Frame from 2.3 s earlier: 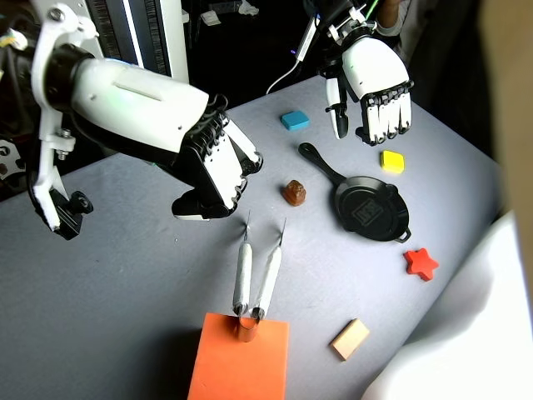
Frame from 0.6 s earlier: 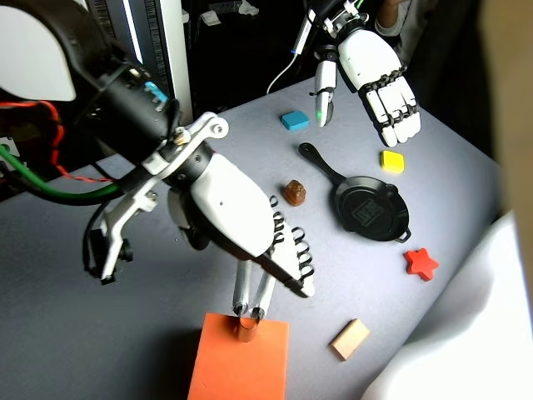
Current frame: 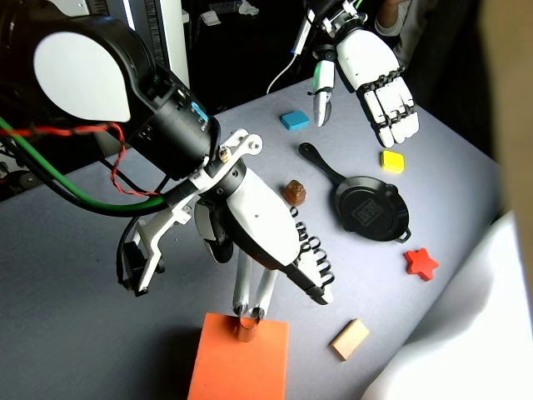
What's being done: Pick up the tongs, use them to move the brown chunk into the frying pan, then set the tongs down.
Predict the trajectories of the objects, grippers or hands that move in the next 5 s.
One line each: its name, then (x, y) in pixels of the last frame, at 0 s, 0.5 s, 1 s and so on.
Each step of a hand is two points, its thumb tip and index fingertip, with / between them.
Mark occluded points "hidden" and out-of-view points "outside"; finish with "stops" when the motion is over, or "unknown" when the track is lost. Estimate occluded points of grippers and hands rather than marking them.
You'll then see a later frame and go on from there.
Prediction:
metal tongs with white handles: (257, 277) (257, 277) (257, 277) (257, 277) (257, 277) (257, 277) (257, 277) (257, 277) (252, 277) (252, 266) (251, 227)
large orange block: (240, 361) (240, 361) (240, 361) (240, 361) (240, 361) (240, 361) (240, 361) (240, 361) (238, 362) (221, 370) (222, 369)
left robot hand: (222, 259)/(322, 288) (220, 265)/(318, 295) (213, 266)/(313, 296) (215, 268)/(317, 297) (220, 271)/(323, 299) (221, 280)/(321, 308) (222, 285)/(317, 313) (227, 288)/(315, 312) (228, 292)/(285, 309) (227, 289)/(279, 304) (232, 249)/(267, 264)

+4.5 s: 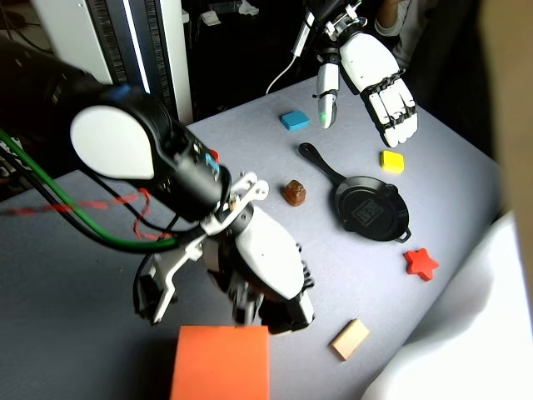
metal tongs with white handles: (252, 266) (251, 227) (254, 201) (260, 183) (264, 184) (264, 188) (262, 193) (260, 197) (261, 200) stops
brown chunk: (294, 193) (294, 193) (294, 193) (294, 193) (294, 193) (294, 193) (294, 193) (294, 193) (294, 193) (296, 195) (301, 202)
left robot hand: (227, 289)/(279, 304) (232, 249)/(267, 264) (234, 222)/(264, 236) (236, 202)/(267, 215) (241, 204)/(272, 215) (241, 207)/(271, 218) (238, 212)/(269, 223) (236, 216)/(266, 227) (237, 219)/(266, 230) (240, 217)/(264, 230) (242, 205)/(257, 225)
right robot hand: (326, 127)/(391, 147) (326, 127)/(391, 146) (336, 128)/(402, 145) (353, 128)/(419, 143) stops

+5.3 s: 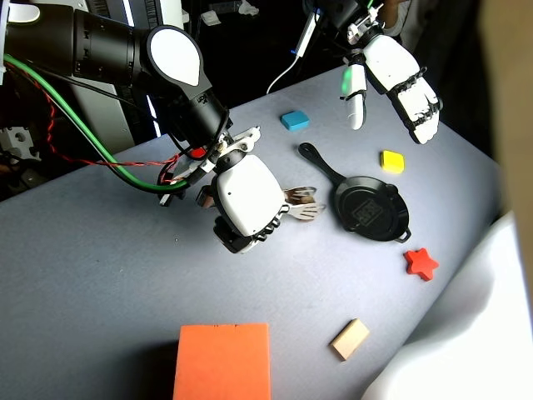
metal tongs with white handles: (263, 200) (289, 196) (315, 192) (341, 188) (332, 199) (329, 205) (319, 209) (295, 210) (265, 213) (259, 213) (258, 227)
brown chunk: (304, 206) (328, 201) (351, 196) (375, 191) (363, 201) (360, 206) stops
left robot hand: (243, 198)/(252, 223) (270, 197)/(280, 220) (298, 196)/(308, 217) (325, 195)/(336, 214) (317, 204)/(328, 223) (313, 210)/(328, 231) (301, 215)/(322, 238) (276, 221)/(305, 243) (249, 223)/(285, 243) (247, 216)/(285, 245) (243, 217)/(291, 251)
right robot hand: (356, 128)/(421, 143) (358, 128)/(423, 142) (359, 128)/(425, 141) (361, 128)/(427, 141) (361, 128)/(427, 142) (361, 128)/(427, 142) (361, 129)/(427, 142) (361, 129)/(427, 142) (353, 131)/(420, 146) (326, 137)/(395, 159) (308, 137)/(375, 163)

